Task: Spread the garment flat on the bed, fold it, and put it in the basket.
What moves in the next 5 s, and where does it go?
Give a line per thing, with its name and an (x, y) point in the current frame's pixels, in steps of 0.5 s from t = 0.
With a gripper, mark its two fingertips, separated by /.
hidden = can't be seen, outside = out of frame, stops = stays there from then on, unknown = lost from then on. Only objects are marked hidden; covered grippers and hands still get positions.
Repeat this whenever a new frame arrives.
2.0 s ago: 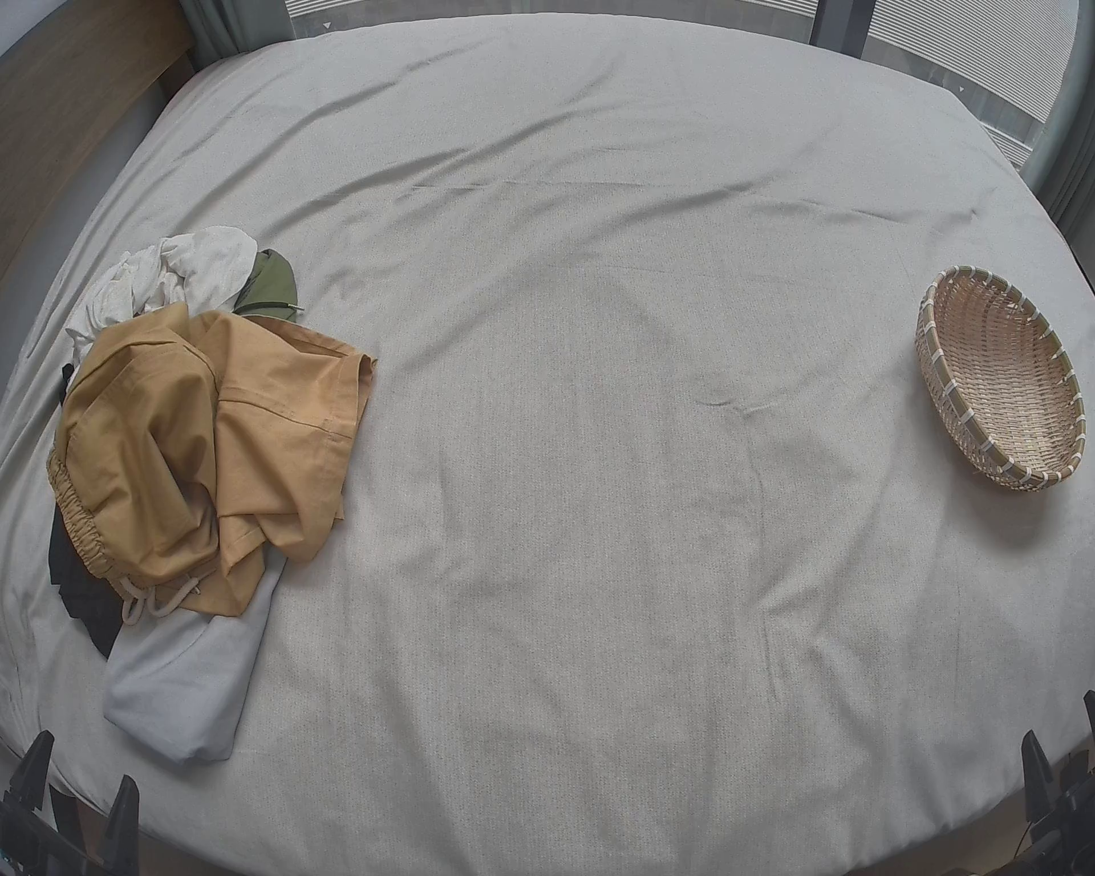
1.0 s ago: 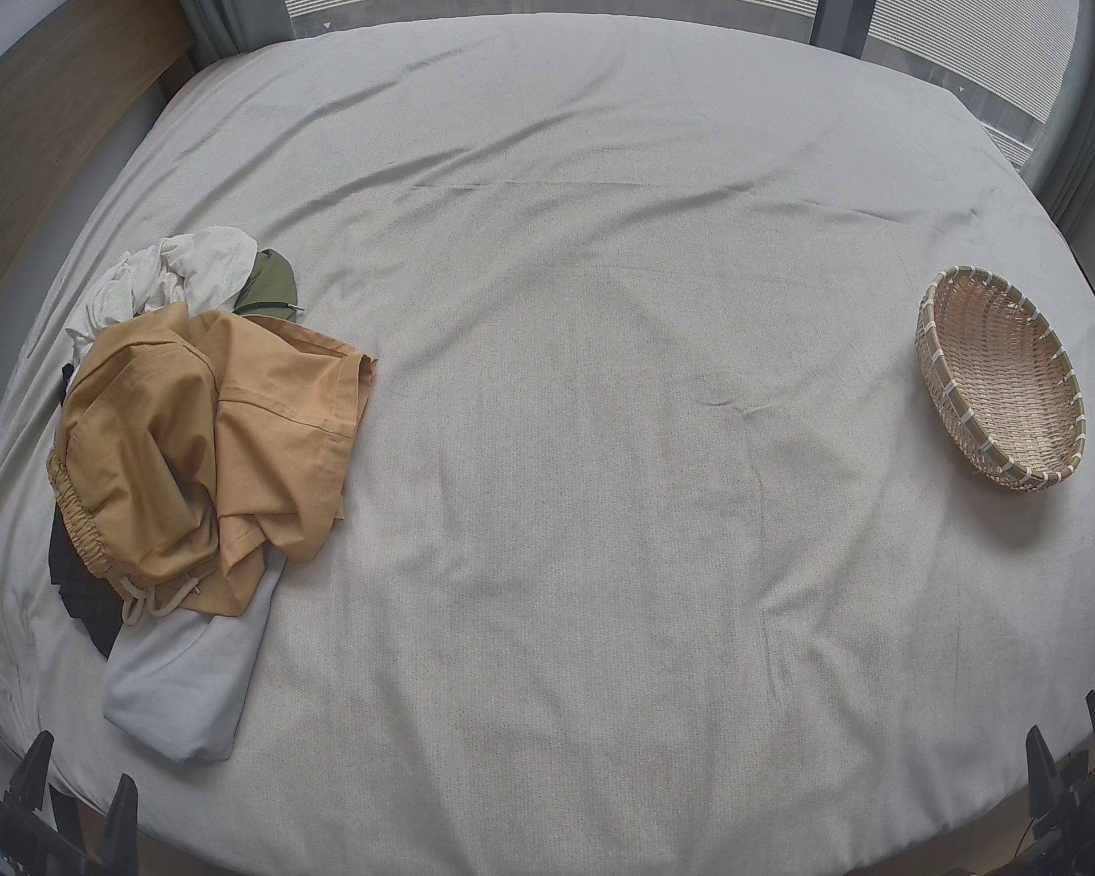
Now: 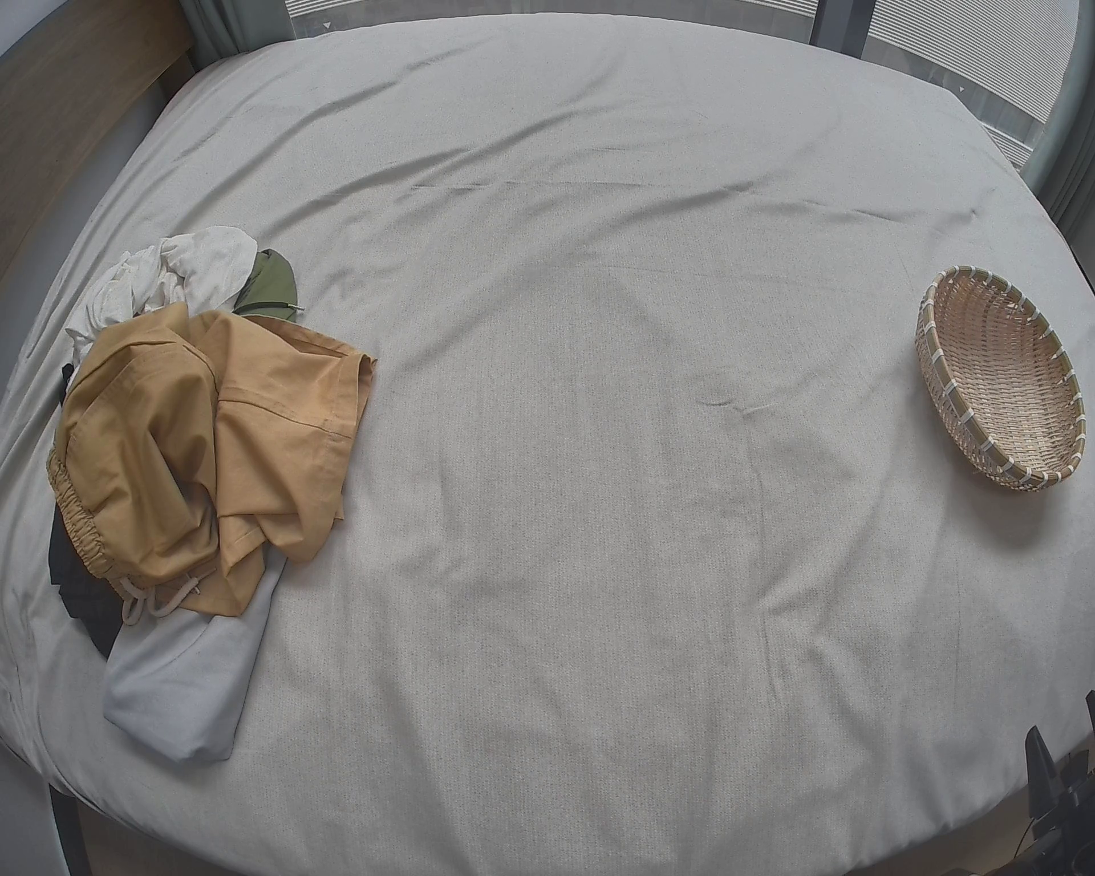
tan drawstring shorts: (205, 450) (205, 450) (205, 450) (205, 449) (205, 446) (200, 440) (200, 441) (202, 436) (211, 419) (223, 399) (234, 380)
robot's left gripper: outside (0, 519)/(21, 445) (13, 523)/(39, 458) (41, 505)/(66, 443) (99, 433)/(118, 355) (80, 367)/(92, 278) (72, 384)/(82, 300) (84, 347)/(89, 297) (97, 339)/(97, 334) (109, 312)/(106, 307) (143, 117)/(135, 108)

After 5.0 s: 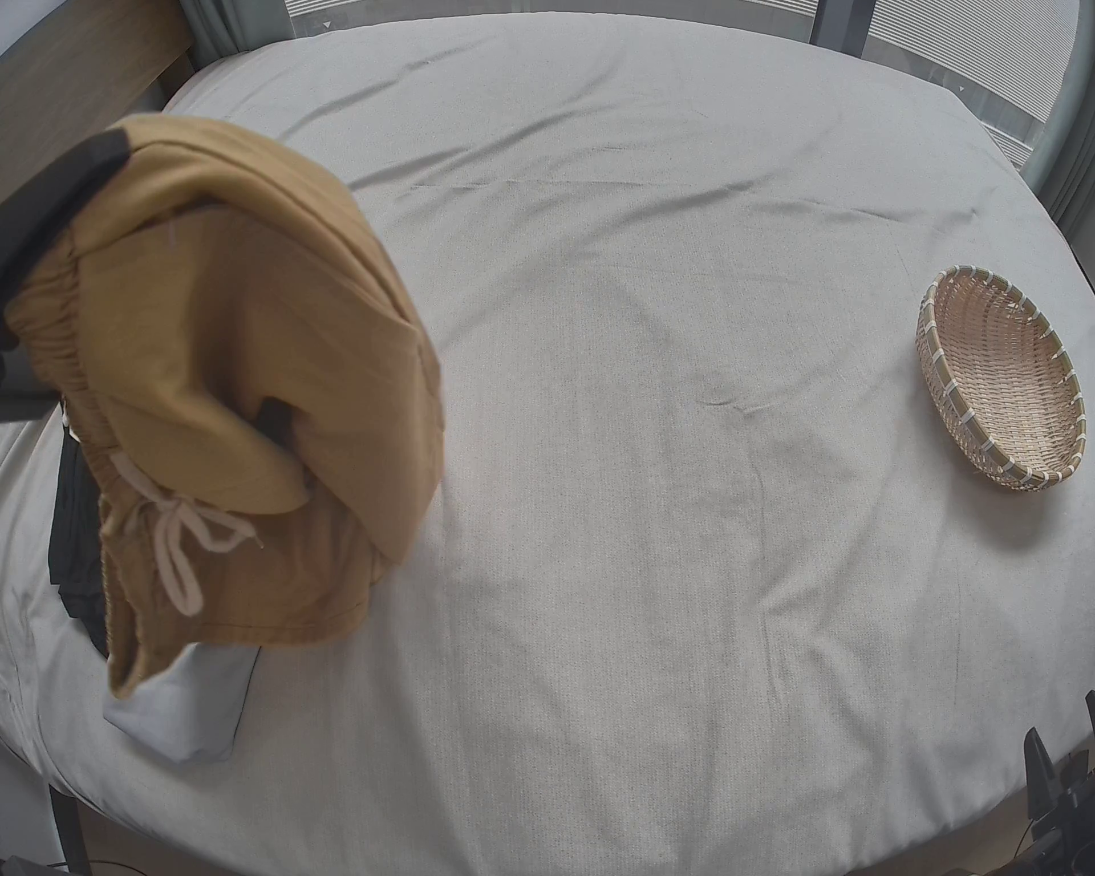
tan drawstring shorts: (234, 380) (429, 351) (461, 317) (412, 299) (489, 310) (582, 308) (582, 297) (575, 282) (580, 278) stops
robot's left gripper: (143, 117)/(135, 108) outside outside outside outside outside outside outside outside outside outside
robot's right gripper: (1038, 725)/(1093, 689) (1038, 724)/(1094, 690) (1038, 724)/(1093, 689) (1038, 725)/(1093, 689) (1038, 725)/(1093, 689) (1052, 711)/outside outside (975, 510)/(999, 522) (820, 592)/(868, 572) (705, 616)/(762, 582) (643, 599)/(704, 561)

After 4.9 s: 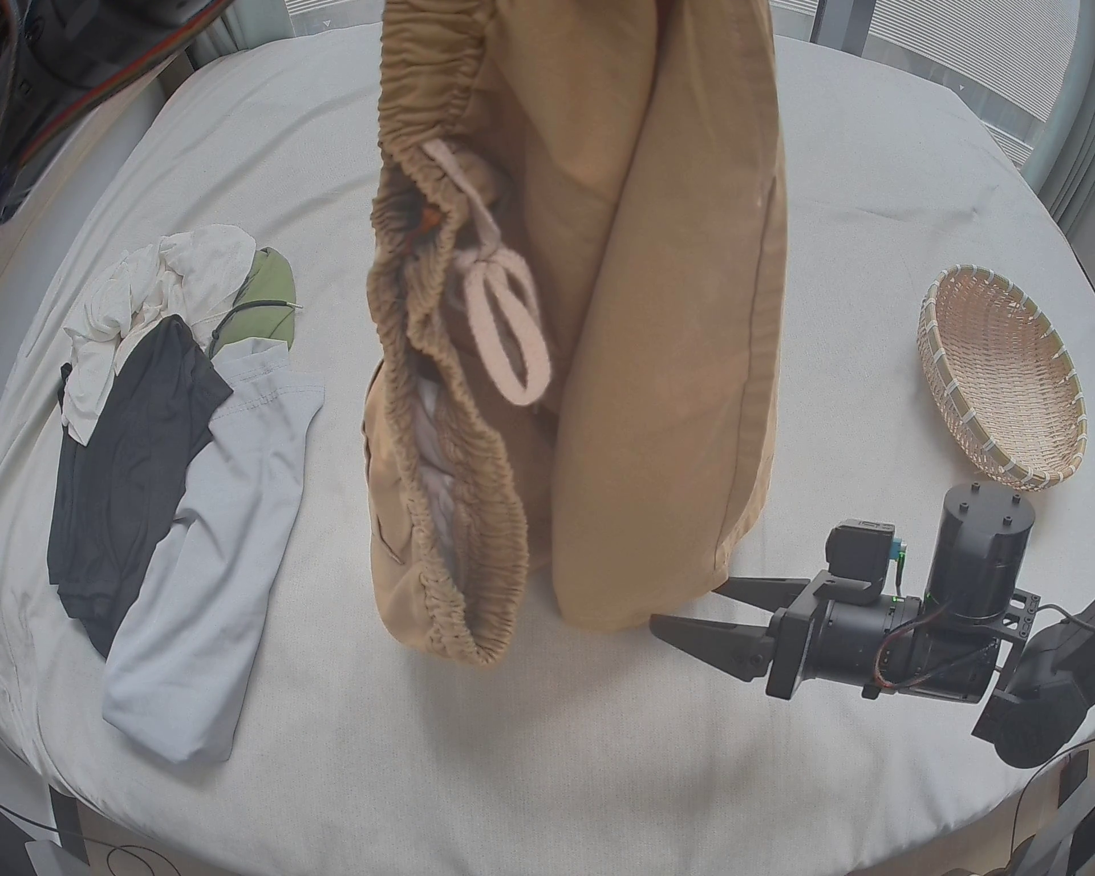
tan drawstring shorts: (577, 272) (573, 267) (588, 265) (593, 282) (584, 309) (576, 415) (573, 478) (573, 500) stops
robot's left gripper: outside outside outside outside outside (365, 187)/(366, 178) (362, 299)/(363, 292) (356, 315)/(356, 308) (357, 317)/(357, 311) (343, 321)/(342, 314) (333, 329)/(333, 323)
robot's right gripper: (653, 608)/(714, 570) (663, 584)/(668, 581) (793, 516)/(794, 514) (980, 340)/(980, 341) (1072, 273)/(1072, 276) (961, 538)/(962, 539) (907, 654)/(908, 654) (892, 619)/(916, 620) (861, 615)/(898, 624) (829, 576)/(864, 600) (817, 534)/(848, 563)

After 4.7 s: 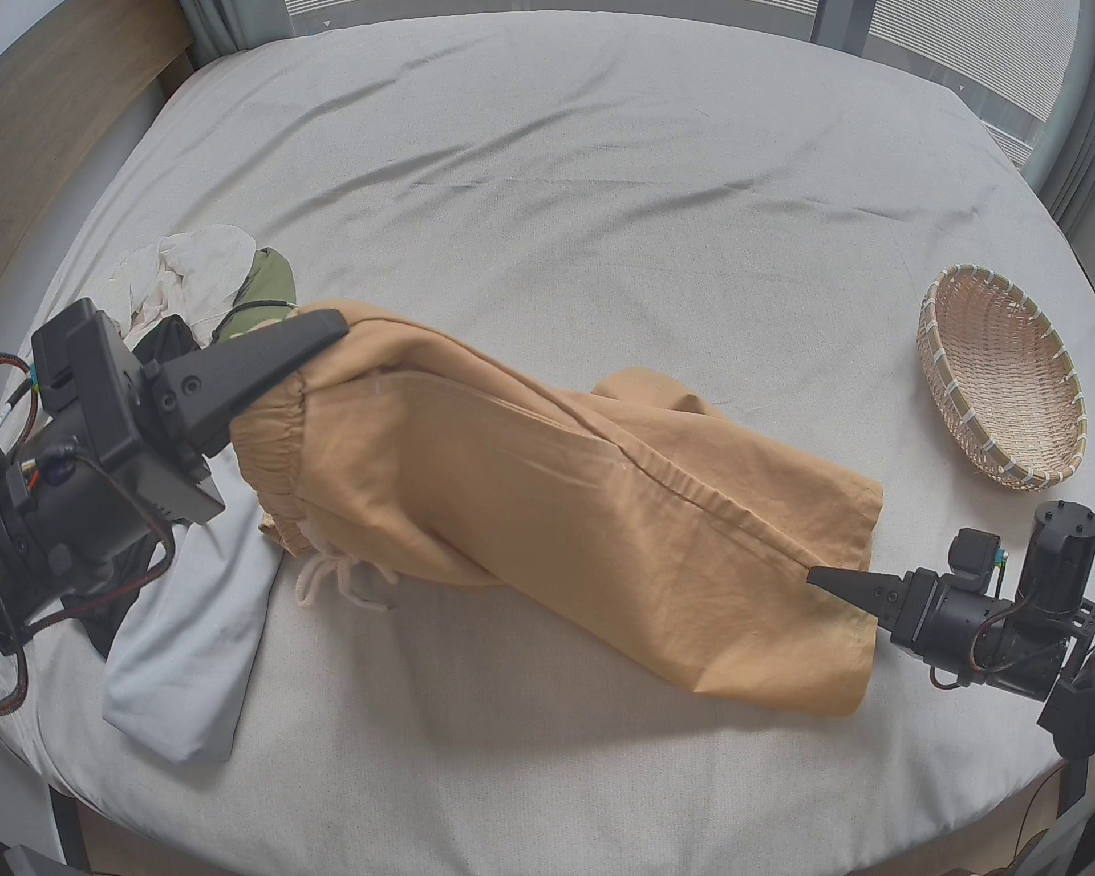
tan drawstring shorts: (565, 501) (565, 503) (566, 505) (567, 496) (567, 471) (568, 446) (571, 370) (576, 258) (595, 199) (593, 229) (547, 314)
robot's left gripper: (335, 324)/(335, 317) (335, 338)/(334, 331) (338, 350)/(337, 344) (338, 353)/(338, 347) (334, 345)/(333, 339) (300, 242)/(298, 235) (287, 155)/(286, 149) outside outside outside (90, 90)/(85, 81)
robot's right gripper: (815, 562)/(850, 590) (815, 526)/(844, 554) (811, 526)/(832, 551) (810, 518)/(830, 542) (820, 530)/(821, 531) (900, 473)/(900, 474) (1016, 342)/(1015, 345) outside outside outside outside

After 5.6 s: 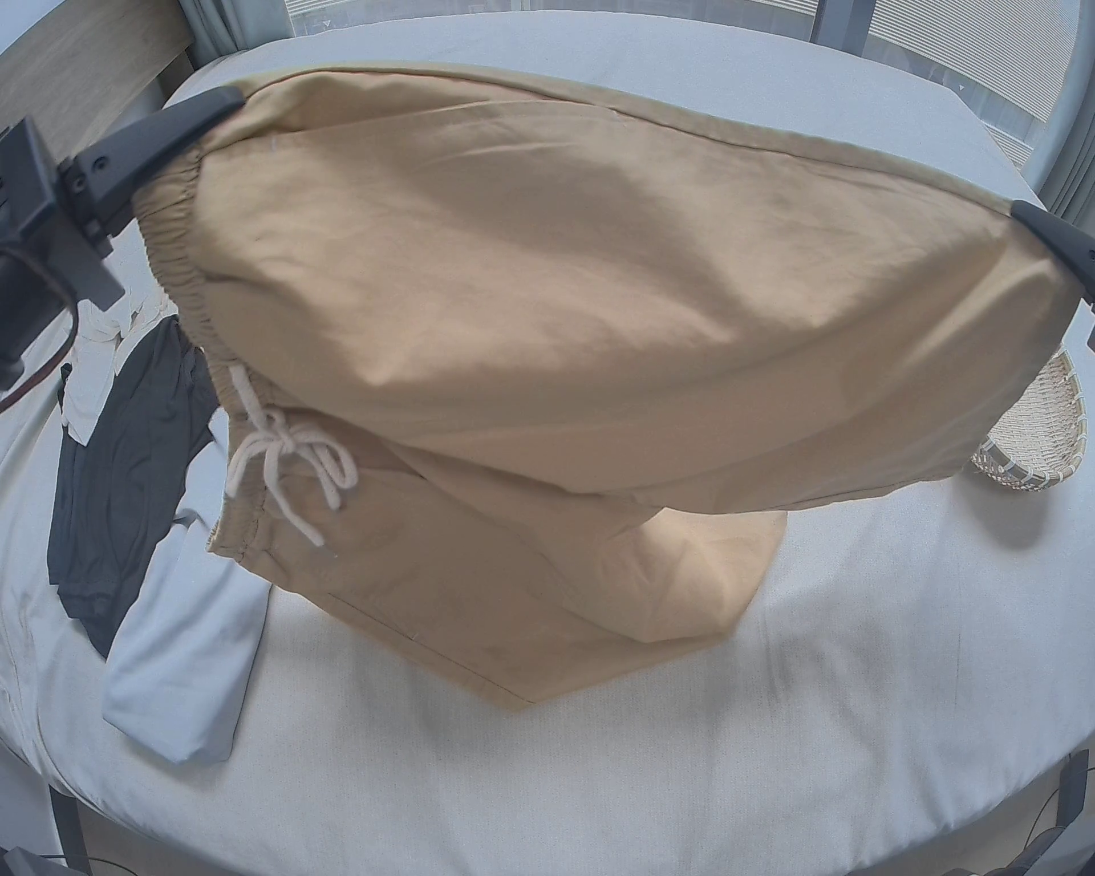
tan drawstring shorts: (565, 351) (571, 361) (563, 366) (542, 415) (536, 440) (537, 443) (537, 443) (537, 443) (541, 444) (555, 443) (564, 440)
robot's left gripper: (249, 94)/(249, 87) (342, 87)/(344, 82) (358, 112)/(363, 104) (347, 176)/(388, 108) (293, 253)/(341, 189) (238, 343)/(273, 284) (204, 371)/(182, 316) (200, 408)/(161, 359) (203, 429)/(166, 382) (204, 439)/(168, 393) (206, 446)/(170, 400)
robot's right gripper: (1013, 196)/(1013, 199) (944, 190)/(946, 193) (892, 196)/(894, 199) (852, 211)/(893, 266) (868, 347)/(905, 391) (840, 399)/(876, 433) (769, 449)/(815, 474) (750, 495)/(764, 501) (781, 495)/(784, 496) (842, 412)/(845, 414) (862, 396)/(864, 398)

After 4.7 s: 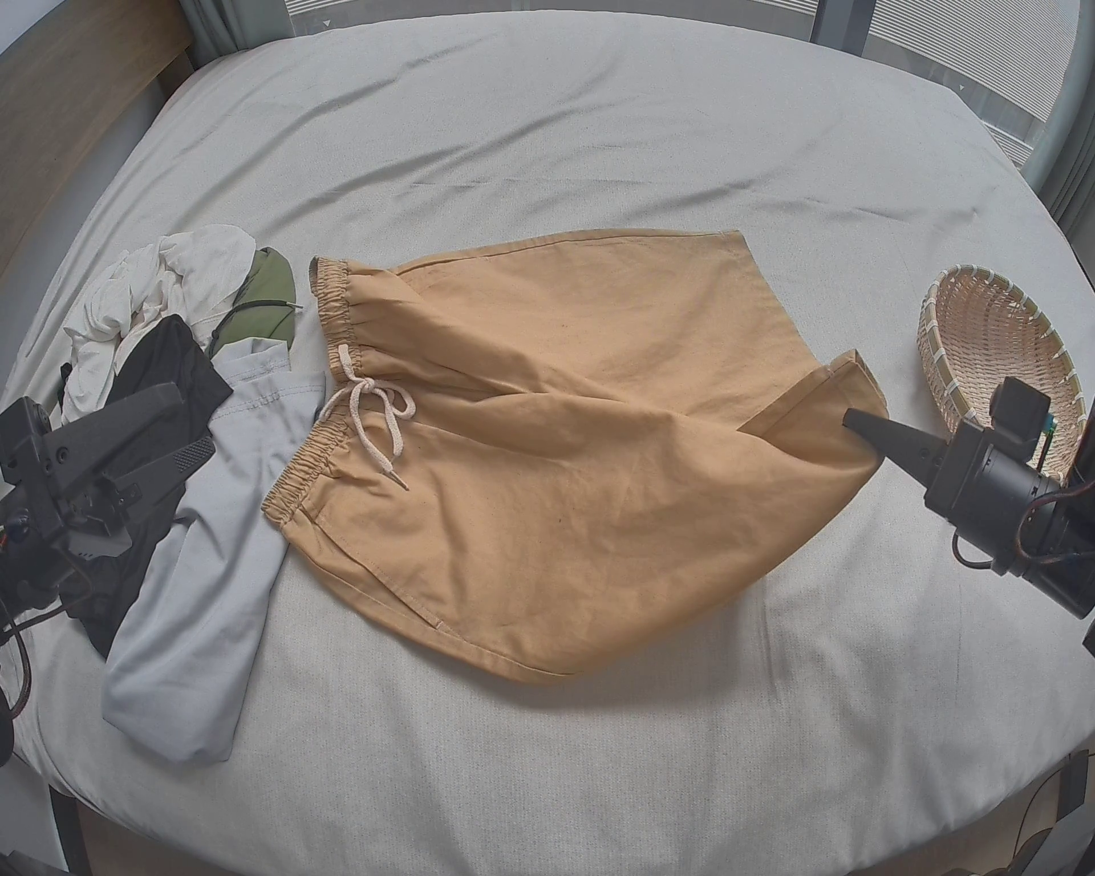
tan drawstring shorts: (563, 441) (565, 440) (546, 433) (545, 431) (544, 429) (544, 429) (545, 429) (557, 432) (585, 440) (592, 443) (594, 445)
robot's left gripper: (204, 441)/(169, 394) (207, 453)/(172, 407) (211, 464)/(177, 419) (213, 471)/(180, 427) (211, 476)/(176, 438) (213, 480)/(179, 442) (214, 485)/(182, 447) (226, 519)/(201, 479) (280, 565)/(306, 544) (306, 604)/(339, 582) (320, 575)/(358, 547)
robot's right gripper: (858, 402)/(860, 404) (850, 387)/(852, 389) (803, 336)/(806, 338) (792, 315)/(824, 343) (806, 435)/(849, 460) (733, 516)/(781, 524) (736, 520)/(753, 523) (786, 532)/(789, 533) (876, 566)/(879, 566) (884, 579)/(887, 579) (883, 578)/(886, 578)

